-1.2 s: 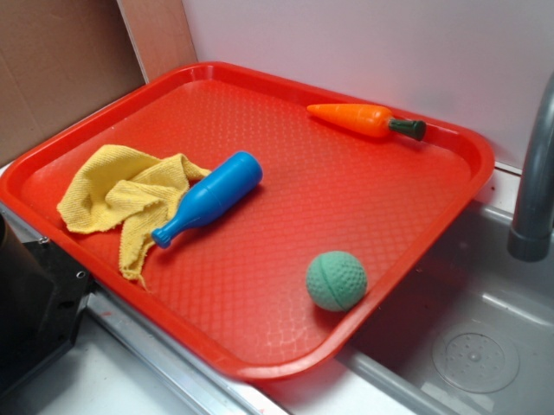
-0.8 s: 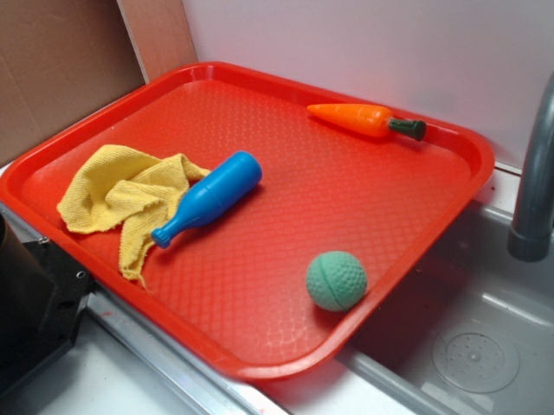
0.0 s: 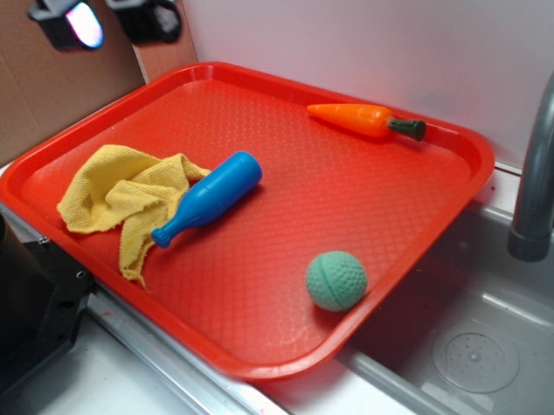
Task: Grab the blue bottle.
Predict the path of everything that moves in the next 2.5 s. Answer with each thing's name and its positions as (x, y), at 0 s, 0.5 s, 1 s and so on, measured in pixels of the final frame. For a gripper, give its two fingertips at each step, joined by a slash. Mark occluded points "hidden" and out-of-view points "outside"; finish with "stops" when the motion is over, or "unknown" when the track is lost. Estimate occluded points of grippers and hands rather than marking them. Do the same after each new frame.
blue plastic bottle: (213, 196) (212, 197) (209, 201) (190, 172) (159, 120) (116, 67)
robot's right gripper: (104, 51)/(165, 45) (181, 120)/(241, 122) (227, 177)/(284, 192) (218, 186)/(267, 198) (194, 106)/(240, 116) (145, 39)/(189, 40)

